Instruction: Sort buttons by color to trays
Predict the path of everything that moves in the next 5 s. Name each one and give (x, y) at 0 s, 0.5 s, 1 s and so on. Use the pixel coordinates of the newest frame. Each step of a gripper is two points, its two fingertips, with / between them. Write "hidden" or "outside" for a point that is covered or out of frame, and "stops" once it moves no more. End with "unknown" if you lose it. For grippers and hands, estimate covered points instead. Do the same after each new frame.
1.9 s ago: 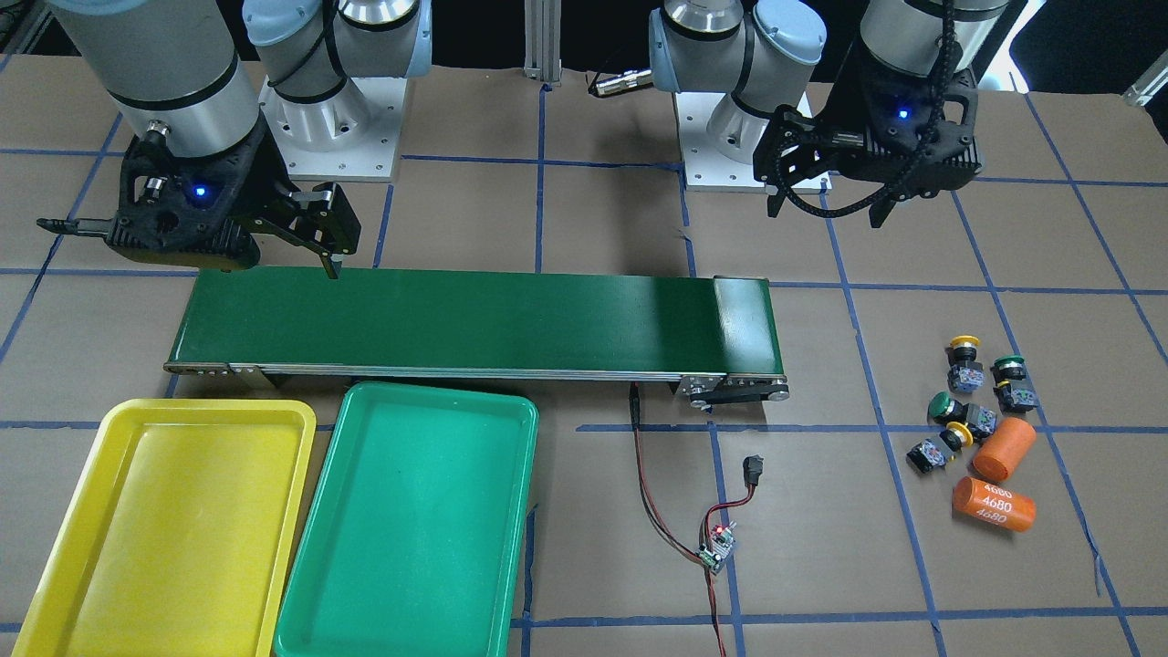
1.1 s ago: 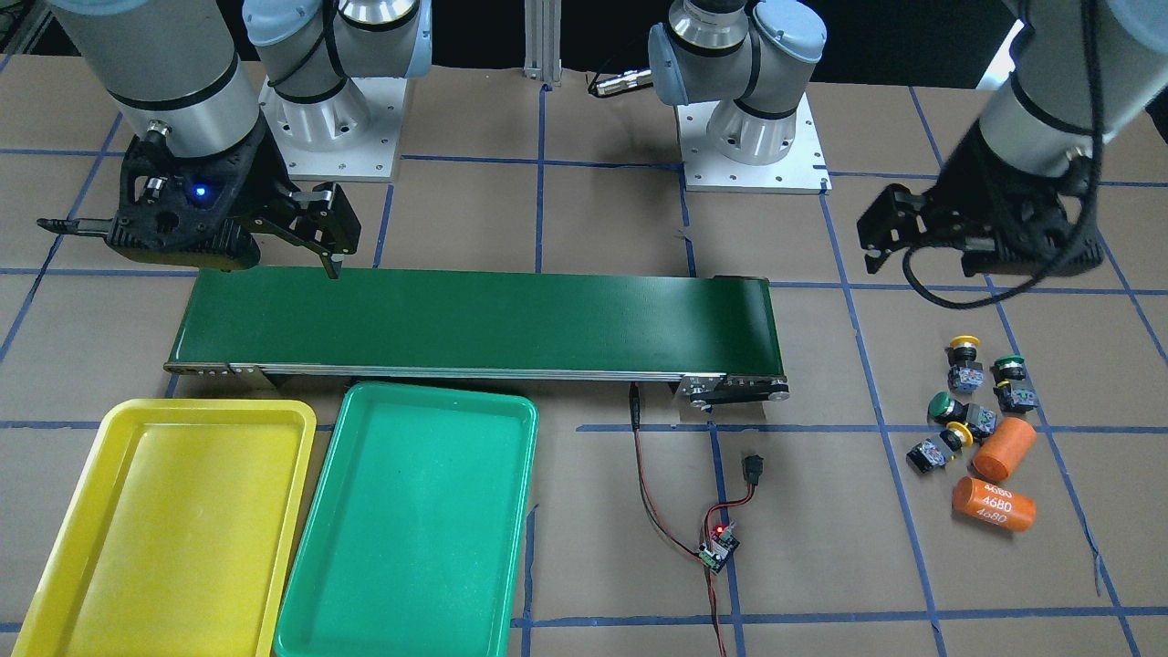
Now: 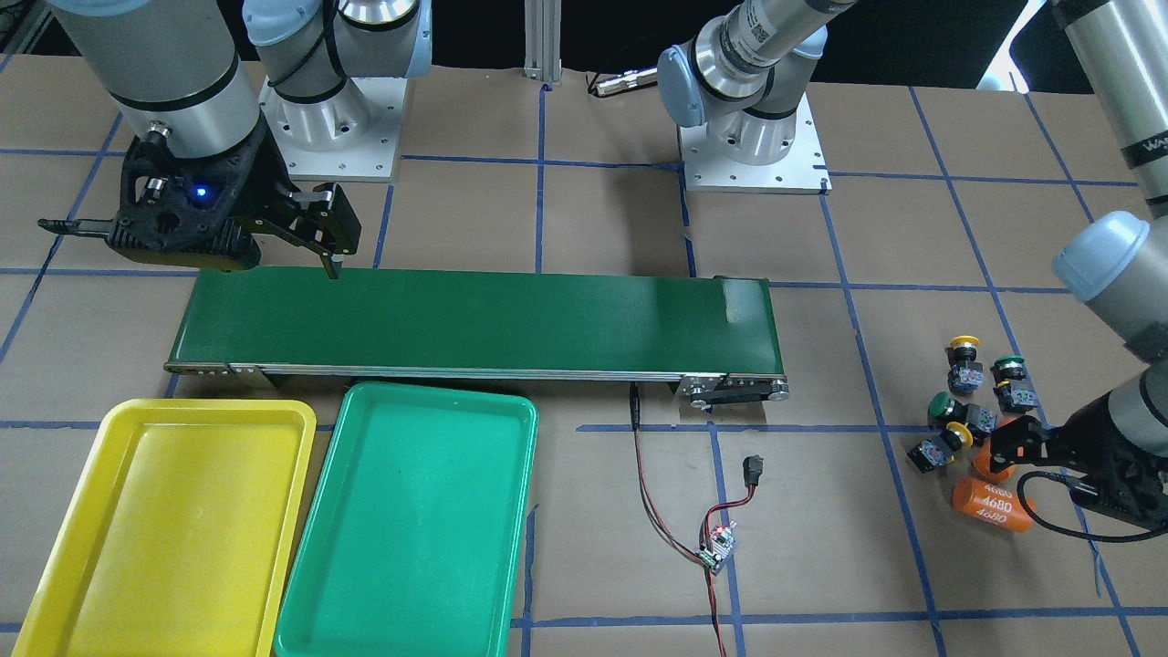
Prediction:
orange cylinder printed 4680: (995, 505) (995, 505) (996, 505) (998, 505) (922, 455) (812, 383) (747, 342) (728, 334) (708, 325) (695, 325) (682, 325)
robot's left gripper: (1067, 491)/(992, 467) (1046, 515)/(976, 490) (1033, 521)/(966, 496) (1022, 523)/(959, 498) (1006, 502)/(943, 478) (861, 401)/(798, 385) (766, 330)/(706, 321) (751, 322)/(691, 316) (771, 326)/(704, 319) (908, 400)/(835, 383) (1062, 480)/(992, 447)

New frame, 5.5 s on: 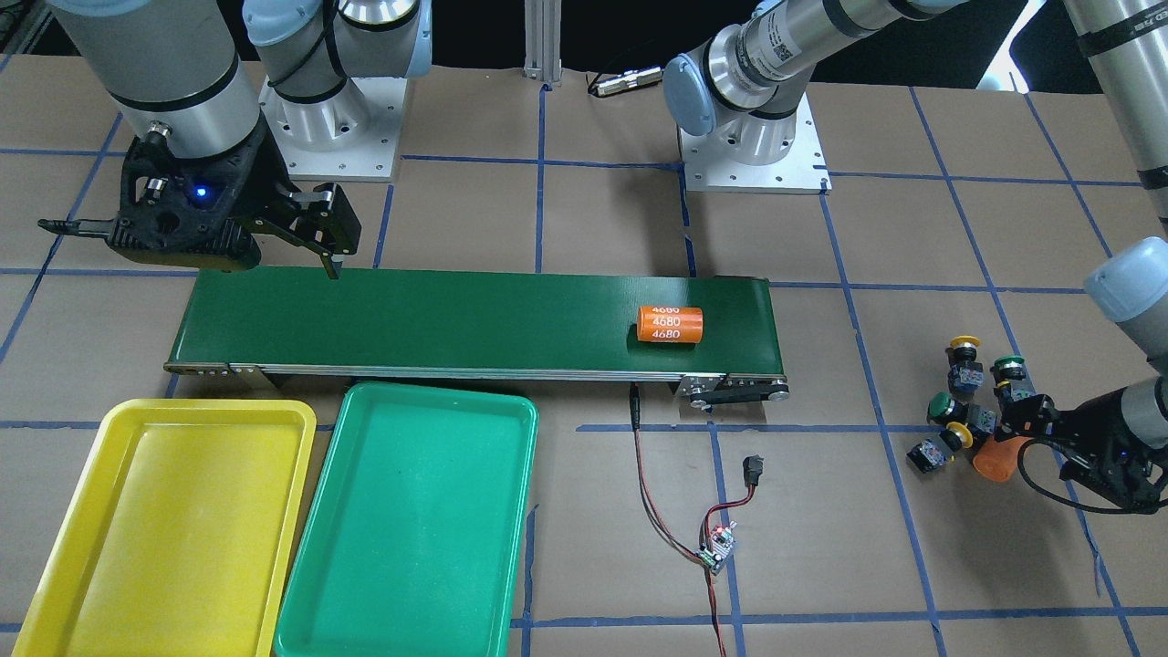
orange cylinder printed 4680: (670, 325) (658, 325) (645, 325) (632, 325) (620, 324) (607, 323) (595, 323) (583, 323) (571, 323) (559, 321) (548, 321)
plain orange cylinder: (1004, 449) (1016, 456) (982, 436) (861, 367) (755, 331) (707, 321) (696, 323) (684, 322) (672, 321) (661, 321) (650, 321)
yellow-capped push button: (938, 447) (938, 447) (938, 447) (938, 447) (938, 447) (938, 447) (938, 447) (938, 447) (938, 447) (938, 447) (860, 399)
robot's left gripper: (1055, 473)/(995, 438) (1040, 482)/(987, 449) (1029, 457)/(997, 435) (883, 386)/(858, 355) (745, 335)/(728, 305) (731, 344)/(707, 305) (846, 376)/(796, 322) (954, 455)/(900, 406) (958, 456)/(908, 413) (959, 473)/(910, 435) (925, 443)/(898, 425)

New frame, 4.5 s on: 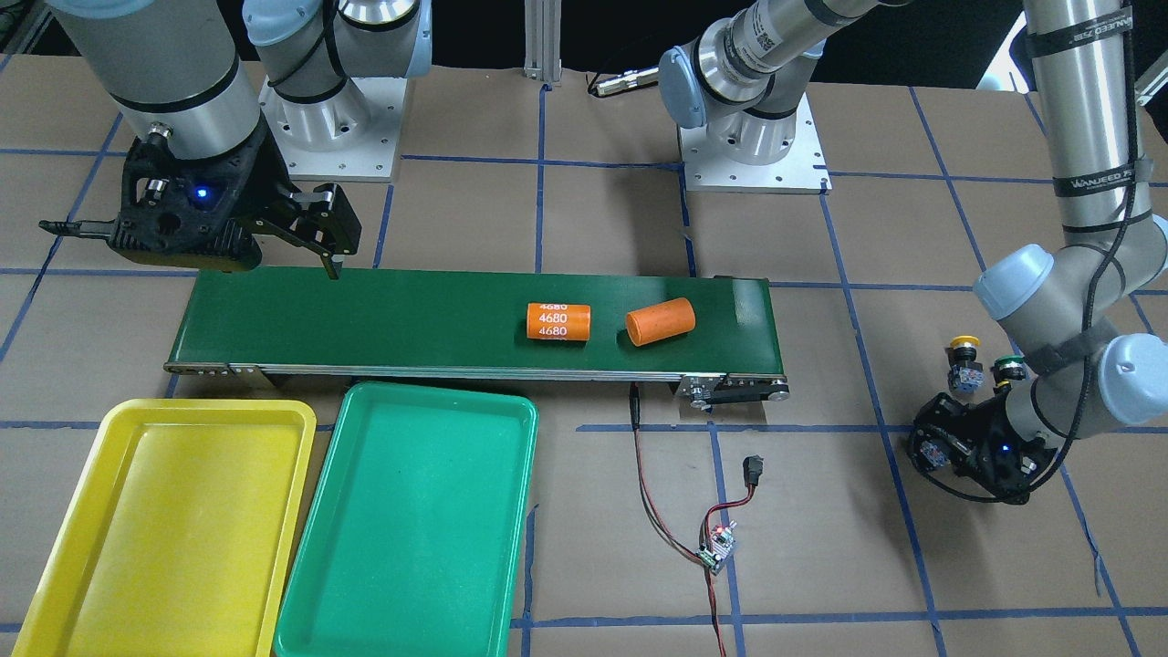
orange cylinder printed 4680: (558, 321) (547, 321) (535, 321) (522, 321) (509, 321) (497, 320) (485, 319) (474, 319) (461, 319) (448, 319) (435, 318)
plain orange cylinder: (661, 321) (649, 321) (637, 321) (625, 320) (614, 319) (601, 319) (589, 319) (578, 319) (566, 319) (553, 319) (540, 319)
yellow-capped push button: (938, 447) (853, 395) (769, 343) (715, 318) (696, 317) (683, 315) (671, 314) (660, 314) (648, 314) (636, 313) (624, 313)
robot's left gripper: (957, 472)/(911, 437) (920, 439)/(893, 421) (797, 355)/(767, 345) (732, 320)/(697, 314) (826, 349)/(760, 343) (970, 404)/(907, 385) (991, 432)/(934, 398) (1005, 441)/(946, 406) stops

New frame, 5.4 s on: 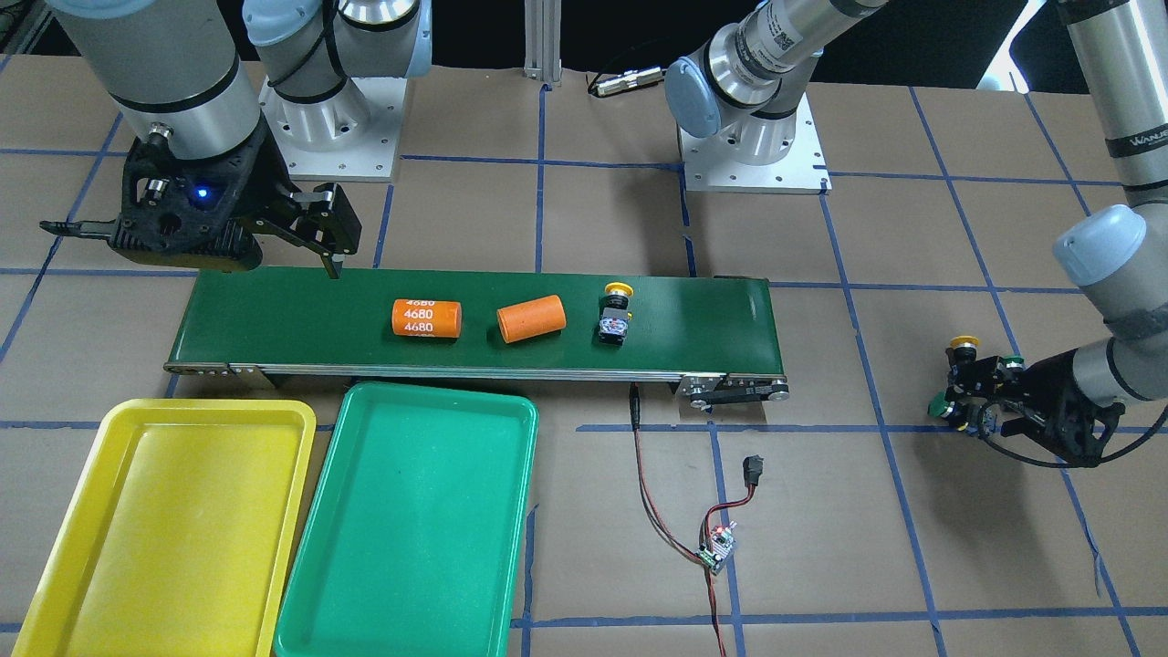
orange cylinder printed 4680: (425, 318) (413, 318) (401, 318) (388, 318) (376, 318) (363, 317) (349, 316) (336, 316) (323, 316) (309, 316) (294, 316)
plain orange cylinder: (531, 319) (519, 318) (506, 318) (494, 318) (481, 318) (469, 318) (457, 317) (442, 316) (429, 316) (415, 316) (402, 316)
yellow-capped push button: (615, 312) (603, 312) (590, 312) (578, 312) (565, 312) (553, 312) (541, 312) (528, 311) (514, 310) (502, 310) (490, 310)
green-capped push button: (962, 414) (957, 411) (945, 406) (832, 374) (719, 342) (668, 329) (658, 330) (646, 329) (633, 328) (620, 328) (607, 328)
robot's left gripper: (996, 430)/(945, 398) (968, 425)/(922, 393) (964, 423)/(921, 394) (881, 389)/(832, 368) (721, 339)/(667, 329) (692, 327)/(639, 318) (793, 360)/(732, 352) (989, 388)/(930, 373) (1051, 389)/(994, 375) (1054, 402)/(998, 387) (1033, 405)/(994, 393)
robot's right gripper: (336, 271)/(239, 265) (336, 271)/(239, 264) (336, 271)/(239, 264) (336, 271)/(239, 264) (336, 271)/(239, 264) (336, 270)/(239, 264) (335, 270)/(239, 264) (333, 265)/(237, 258) (329, 228)/(231, 221) (358, 250)/(272, 243) (380, 282)/(304, 278)

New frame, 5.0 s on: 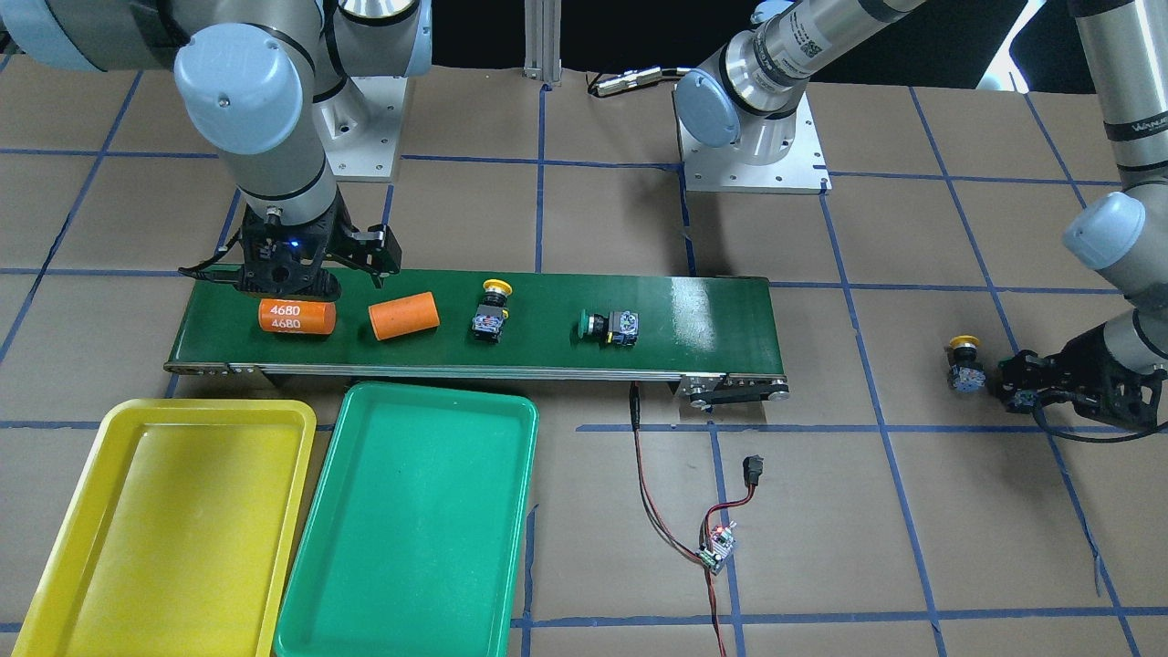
orange cylinder printed 4680: (296, 316) (281, 315) (267, 314) (254, 314) (239, 314) (225, 313) (211, 312) (195, 312) (178, 312) (157, 317) (129, 327)
plain orange cylinder: (403, 316) (389, 316) (375, 316) (362, 316) (347, 316) (333, 316) (318, 316) (305, 315) (292, 314) (278, 314) (265, 313)
yellow-capped push button: (491, 310) (477, 310) (463, 310) (449, 310) (436, 310) (422, 309) (408, 308) (394, 309) (381, 310) (356, 329) (317, 368)
green-capped push button: (608, 328) (594, 328) (581, 327) (568, 327) (555, 327) (541, 326) (526, 325) (513, 325) (500, 325) (487, 324) (473, 324)
green-capped push button: (1015, 383) (954, 367) (887, 351) (745, 336) (697, 331) (688, 330) (685, 329) (673, 328) (660, 328) (648, 328) (635, 328)
yellow-capped push button: (964, 363) (964, 363) (964, 363) (964, 363) (964, 363) (964, 363) (964, 363) (966, 365) (968, 367) (930, 362) (847, 348)
robot's left gripper: (1034, 405)/(992, 393) (1025, 387)/(999, 381) (892, 365)/(866, 360) (752, 347)/(725, 345) (709, 343)/(674, 342) (821, 356)/(758, 349) (938, 360)/(879, 347) (981, 379)/(923, 360) (987, 396)/(933, 373) (972, 387)/(945, 375) (915, 372)/(888, 367)
robot's right gripper: (379, 281)/(302, 276) (392, 289)/(320, 286) (410, 296)/(340, 297) (412, 297)/(342, 298) (412, 297)/(342, 298) (411, 298)/(341, 299) (413, 302)/(343, 301) (414, 305)/(346, 301) (415, 306)/(352, 302) (407, 307)/(362, 304) (385, 321)/(360, 319)

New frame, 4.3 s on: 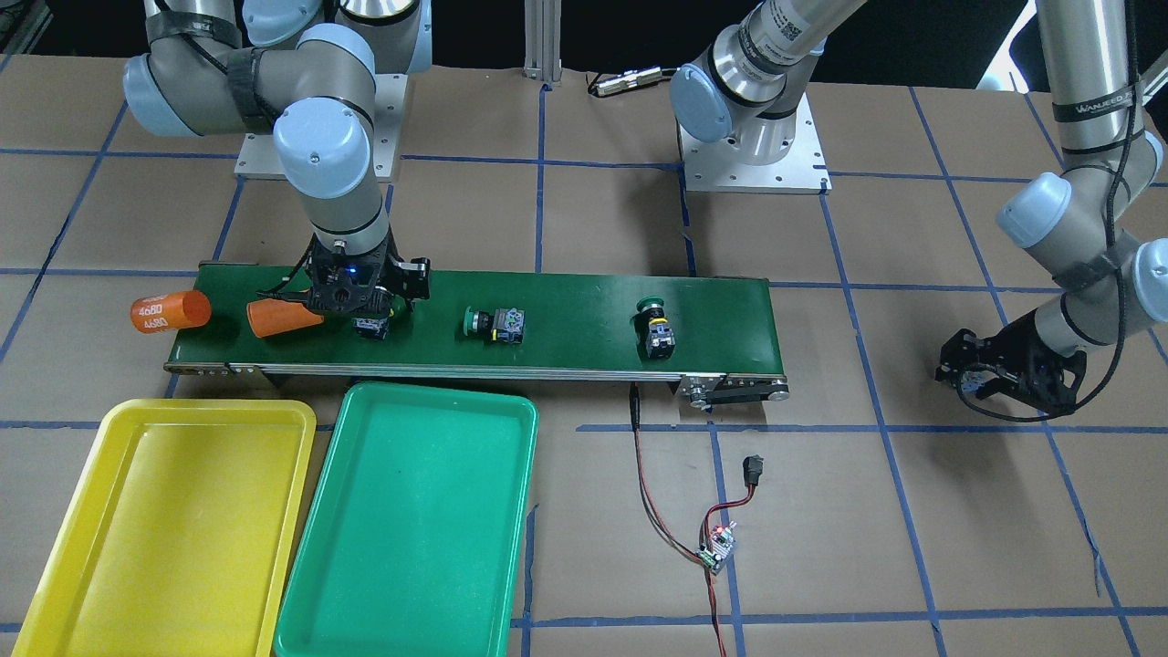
orange cylinder printed 4680: (170, 312) (142, 322) (114, 333) hidden hidden hidden hidden (100, 338) stops
plain orange cylinder: (285, 314) (271, 313) (258, 312) (243, 312) (228, 312) (214, 313) (200, 314) (181, 325) (153, 353) (125, 381) (115, 391)
yellow-capped push button: (374, 310) (335, 349) (296, 388) (248, 447) (215, 491) stops
green-capped push button: (493, 325) (479, 324) (466, 323) (453, 323) (440, 323) (426, 323) (413, 323) (400, 323) (387, 323) (373, 323) (369, 356)
green-capped push button: (653, 328) (641, 328) (628, 328) (615, 328) (602, 328) (589, 328) (576, 327) (562, 327) (548, 327) (534, 327) (521, 326)
yellow-capped push button: (969, 369) (886, 355) (802, 341) (732, 327) (692, 319) (678, 319) (665, 318) (652, 318) (638, 318) (625, 318) (612, 317)
robot's left gripper: (979, 395)/(933, 374) (960, 375)/(935, 368) (836, 367)/(808, 362) (732, 342)/(705, 338) (733, 337)/(679, 329) (784, 311)/(708, 298) (830, 223)/(745, 213) (831, 226)/(746, 215) (853, 231)/(765, 225) (849, 235)/(762, 230) (858, 206)/(768, 201)
robot's right gripper: (411, 306)/(359, 303) (394, 310)/(370, 308) (356, 349)/(331, 347) (249, 440)/(222, 439) (240, 460)/(180, 459) (276, 390)/(197, 411) (322, 325)/(264, 375) (348, 309)/(320, 369) (362, 299)/(342, 357) (368, 301)/(351, 352) (360, 325)/(353, 346)

